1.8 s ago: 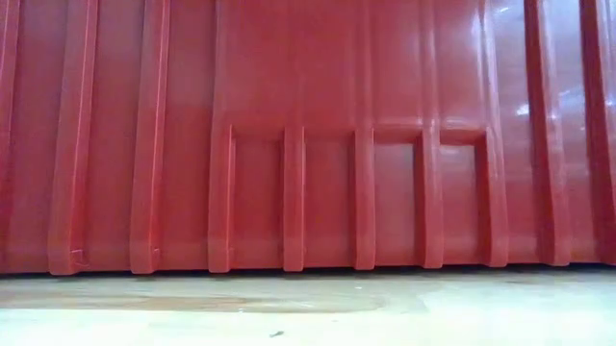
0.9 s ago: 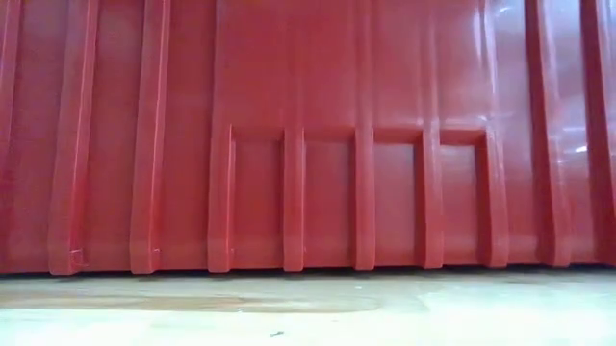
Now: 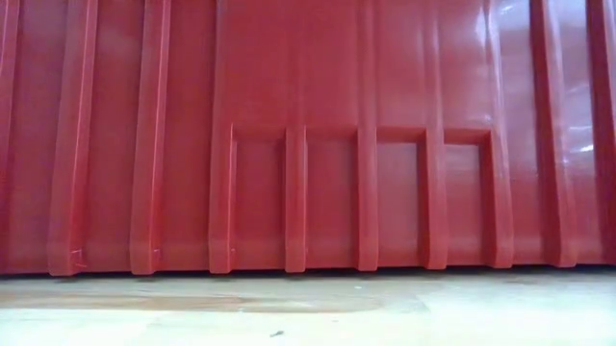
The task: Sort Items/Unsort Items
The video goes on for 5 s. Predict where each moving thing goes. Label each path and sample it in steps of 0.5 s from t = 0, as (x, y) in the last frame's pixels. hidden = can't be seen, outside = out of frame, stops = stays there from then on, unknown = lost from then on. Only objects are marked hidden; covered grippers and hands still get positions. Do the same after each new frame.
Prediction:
red ribbed plastic bin: (332, 133) (287, 133) (273, 131) (269, 134) (268, 135) (268, 135) (268, 135) (274, 134) (281, 135) (288, 136) (293, 137)

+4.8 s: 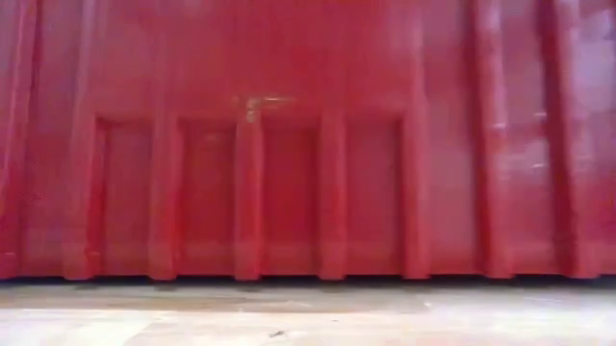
red ribbed plastic bin: (292, 136) (294, 137) (295, 137) (295, 137) (273, 138) (274, 140) (272, 142) (265, 146) (269, 145) stops

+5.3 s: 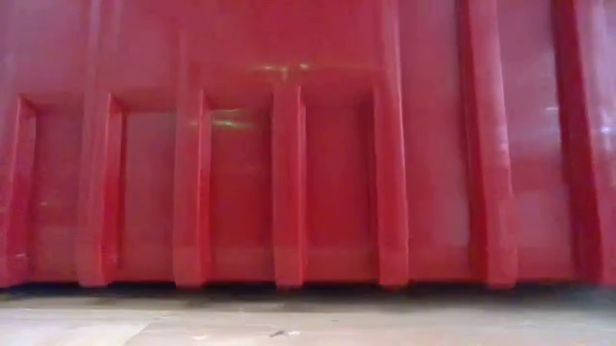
red ribbed plastic bin: (269, 140) (261, 143) (260, 143) (277, 165) (296, 172) (303, 173) (306, 173) (306, 173) (306, 173) (314, 173) (312, 173)

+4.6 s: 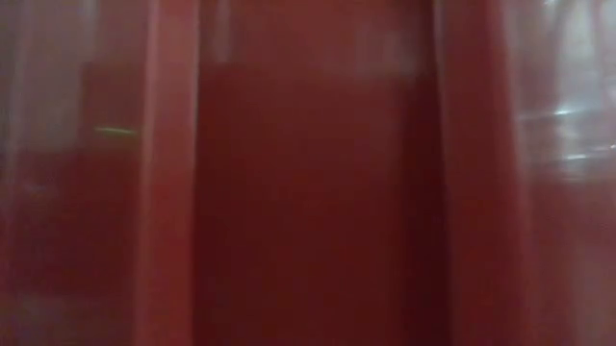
red ribbed plastic bin: (316, 173) (311, 173) (306, 173) (299, 173) (291, 173) (320, 173) (289, 173) (308, 173) stops

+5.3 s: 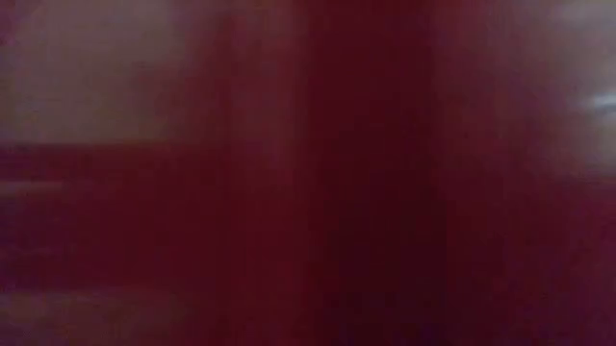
red ribbed plastic bin: (308, 173) (308, 173) (319, 173) (319, 173) (312, 173) (302, 172) (305, 171) (309, 173) (303, 173) (295, 173) (288, 173)

